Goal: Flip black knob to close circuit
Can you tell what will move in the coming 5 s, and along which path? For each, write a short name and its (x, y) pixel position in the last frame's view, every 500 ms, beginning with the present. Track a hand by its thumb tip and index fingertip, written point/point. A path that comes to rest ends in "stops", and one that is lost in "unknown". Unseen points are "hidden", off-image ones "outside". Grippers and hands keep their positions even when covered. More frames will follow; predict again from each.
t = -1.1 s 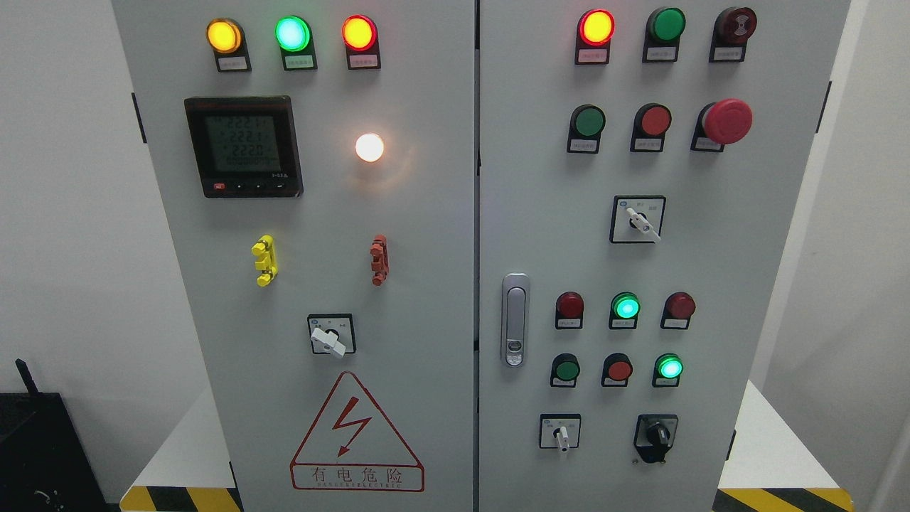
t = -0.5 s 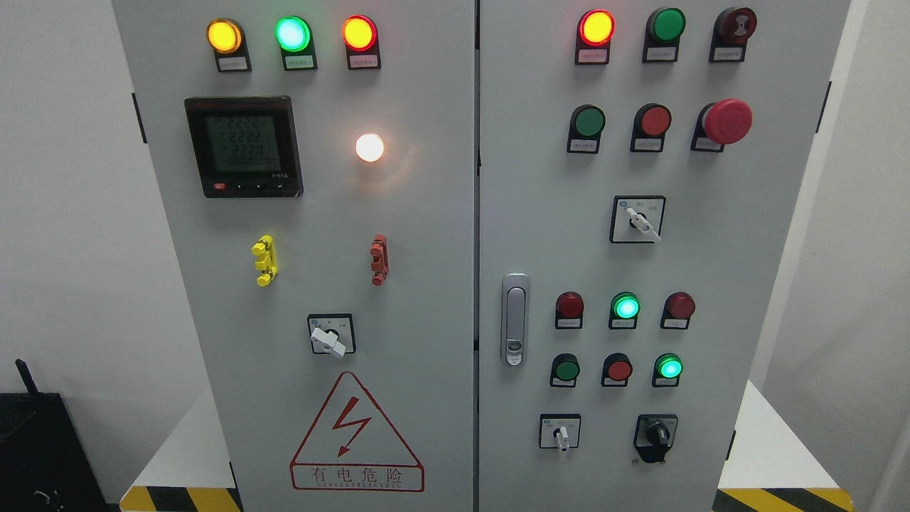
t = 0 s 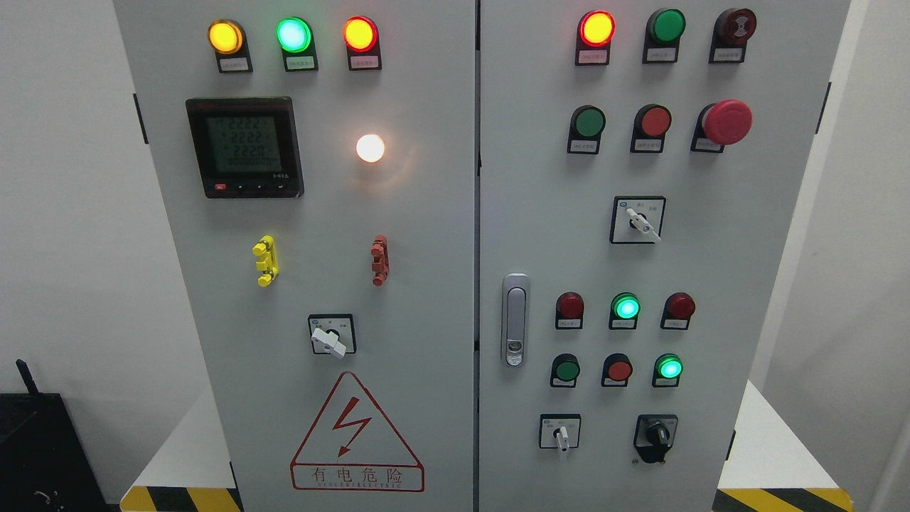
right robot hand: outside outside outside outside outside (686, 505)/(739, 492) (663, 494)/(724, 480) (644, 490)/(704, 477) (639, 481)/(697, 469) (642, 469)/(700, 459) (645, 462)/(703, 455)

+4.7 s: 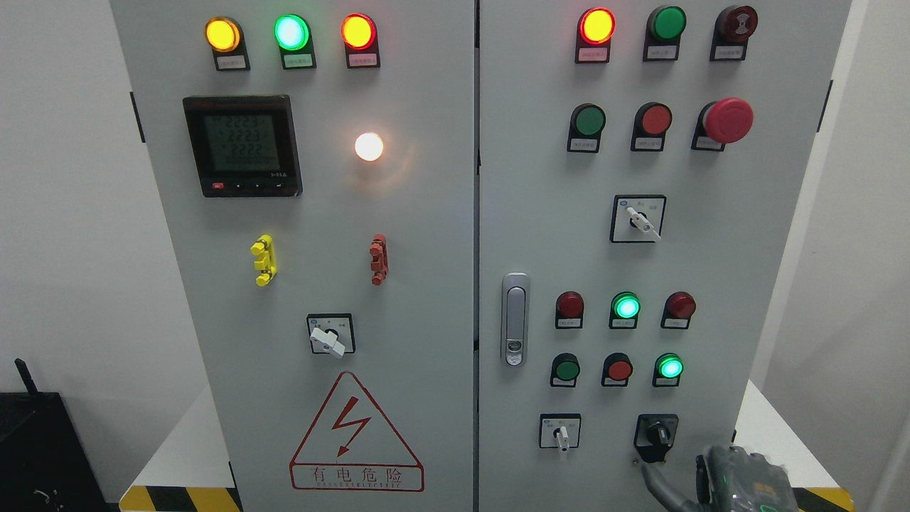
right robot hand: (644, 465)/(702, 457) (646, 459)/(704, 454) (646, 457)/(702, 451) (644, 453)/(702, 448) (643, 450)/(702, 447) (649, 451)/(707, 446) (657, 454)/(714, 445) (658, 454)/(714, 447) (647, 457)/(704, 454) (638, 485)/(688, 484) outside

